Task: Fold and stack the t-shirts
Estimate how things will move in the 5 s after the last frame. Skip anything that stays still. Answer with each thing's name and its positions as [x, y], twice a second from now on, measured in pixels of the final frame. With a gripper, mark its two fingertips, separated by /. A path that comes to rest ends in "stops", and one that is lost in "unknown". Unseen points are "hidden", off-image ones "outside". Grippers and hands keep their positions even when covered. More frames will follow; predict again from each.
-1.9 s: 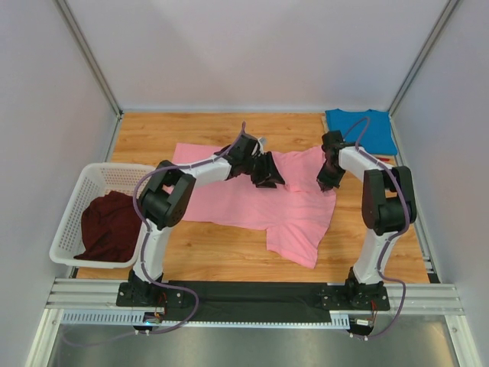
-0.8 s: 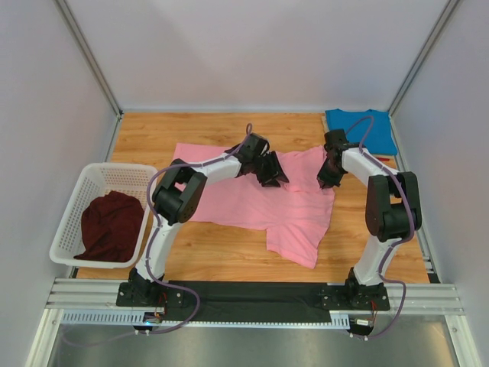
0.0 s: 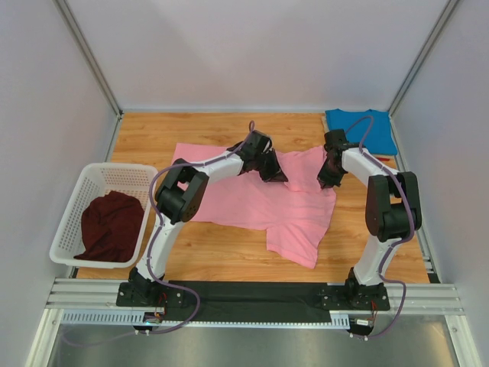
robot's left gripper: [288, 180]/[288, 180] [285, 180]/[285, 180] [280, 183]/[280, 183] [278, 184]/[278, 184] [273, 185]/[277, 184] [253, 168]/[258, 166] [221, 163]/[226, 160] [216, 164]/[221, 161] [207, 156]/[215, 152] [187, 178]/[201, 171] [188, 185]/[202, 178]
robot's right gripper: [323, 187]/[323, 187] [327, 181]/[327, 181] [326, 192]/[326, 192] [325, 199]/[325, 199] [324, 199]/[327, 202] [330, 157]/[338, 163] [323, 156]/[330, 161] [333, 162]/[333, 162] [338, 162]/[344, 166] [319, 232]/[327, 238] [311, 261]/[319, 268]

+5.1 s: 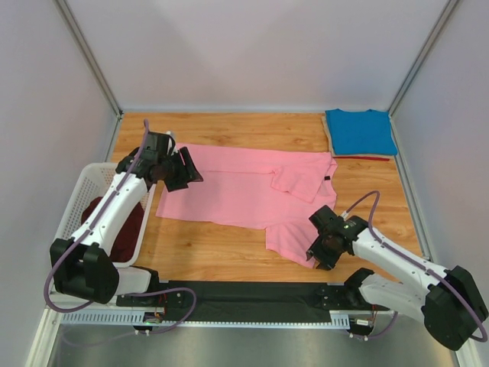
robot's left gripper: [188, 185]/[202, 179] [180, 187]/[193, 180] [186, 193]/[197, 183] [182, 213]/[189, 201] [178, 223]/[183, 211] [172, 236]/[174, 225] [171, 235]/[173, 226] [170, 226]/[170, 226] [167, 221]/[167, 221] [170, 228]/[171, 220] [169, 232]/[170, 227]
robot's right gripper: [309, 260]/[317, 267] [310, 263]/[314, 266] [317, 251]/[317, 251] [330, 251]/[330, 251] [341, 247]/[341, 247] [336, 244]/[336, 244] [332, 243]/[332, 243] [330, 242]/[330, 242] [323, 242]/[323, 242] [320, 238]/[320, 238] [318, 237]/[318, 237]

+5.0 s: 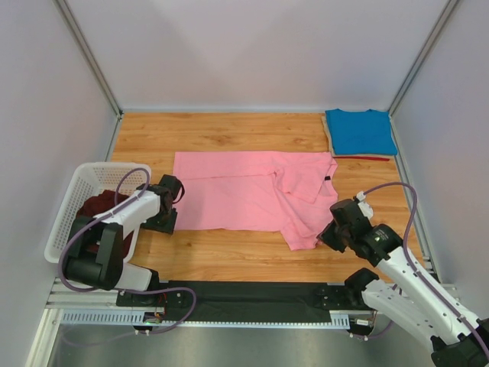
pink t-shirt: [257, 195] [257, 195] [257, 194] [255, 189] [254, 184] [255, 183] stops
robot's left gripper: [169, 232]/[170, 227] [165, 222]/[165, 222] [158, 213]/[158, 213] [160, 202]/[160, 202] [164, 194]/[164, 194] [165, 186]/[165, 186] [169, 179]/[169, 179] [171, 176]/[171, 176] [167, 172]/[171, 167] [174, 186]/[182, 180] [180, 197]/[188, 193]
robot's right gripper: [318, 237]/[318, 237] [317, 239]/[317, 239] [324, 235]/[324, 235] [332, 206]/[332, 206] [334, 192]/[334, 192] [333, 182]/[333, 182] [331, 168]/[331, 168] [328, 170]/[328, 170] [323, 159]/[326, 160] [324, 190]/[331, 192] [323, 209]/[333, 213]

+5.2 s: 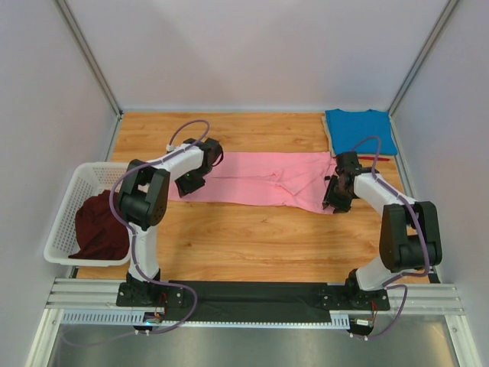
pink t-shirt: [254, 180] [256, 181] [260, 187] stops
robot's left gripper: [181, 196]/[188, 192] [179, 197]/[186, 193] [173, 209]/[180, 206] [179, 186]/[189, 182] [191, 191]/[207, 191] [194, 198]/[208, 201] [190, 198]/[205, 200] [191, 199]/[205, 201] [194, 200]/[208, 202] [191, 200]/[205, 202] [188, 201]/[202, 202]
robot's right gripper: [325, 208]/[333, 211] [333, 212]/[333, 212] [338, 223]/[340, 223] [333, 205]/[341, 210] [306, 198]/[313, 206] [300, 197]/[306, 206] [302, 197]/[302, 197] [291, 175]/[291, 175] [285, 162]/[291, 165] [293, 180]/[298, 186] [297, 180]/[301, 187]

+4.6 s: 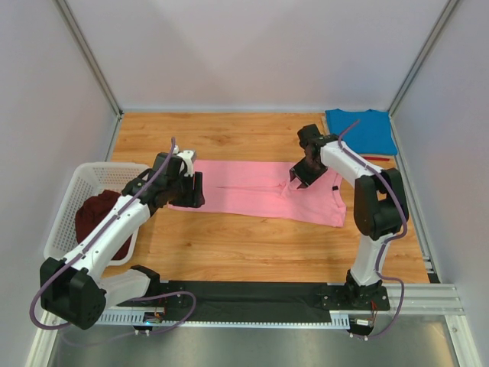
robot's left gripper: [190, 200]/[204, 201] [188, 201]/[202, 202] [188, 201]/[202, 202] [188, 201]/[202, 202] [188, 201]/[202, 202] [189, 201]/[202, 202] [189, 201]/[202, 202] [189, 201]/[202, 202] [189, 201]/[202, 202] [190, 202]/[204, 203] [204, 209]/[217, 208]
robot's right gripper: [294, 181]/[299, 187] [297, 179]/[301, 187] [293, 182]/[295, 186] [290, 179]/[290, 179] [287, 173]/[287, 173] [288, 168]/[292, 171] [288, 179]/[292, 181] [286, 178]/[286, 178] [279, 182]/[279, 182] [276, 182]/[276, 182] [298, 187]/[307, 189]

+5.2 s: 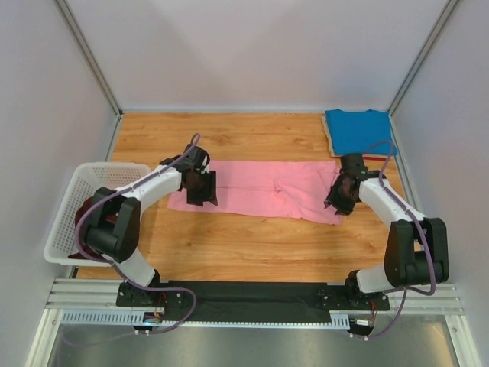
robot's left gripper: [204, 205]/[217, 203] [193, 205]/[206, 204] [188, 206]/[201, 204] [208, 196]/[221, 193] [254, 175]/[265, 175] [271, 183]/[281, 183] [277, 181]/[286, 182] [277, 184]/[284, 185] [281, 185]/[283, 185] [281, 184]/[281, 184] [280, 178]/[280, 178]
robot's right gripper: [326, 208]/[334, 213] [331, 223]/[337, 227] [342, 225]/[344, 227] [341, 207]/[348, 211] [323, 173]/[329, 176] [319, 172]/[325, 173] [317, 172]/[322, 173] [319, 173]/[319, 173] [319, 172]/[319, 172] [319, 165]/[319, 165] [319, 162]/[319, 162]

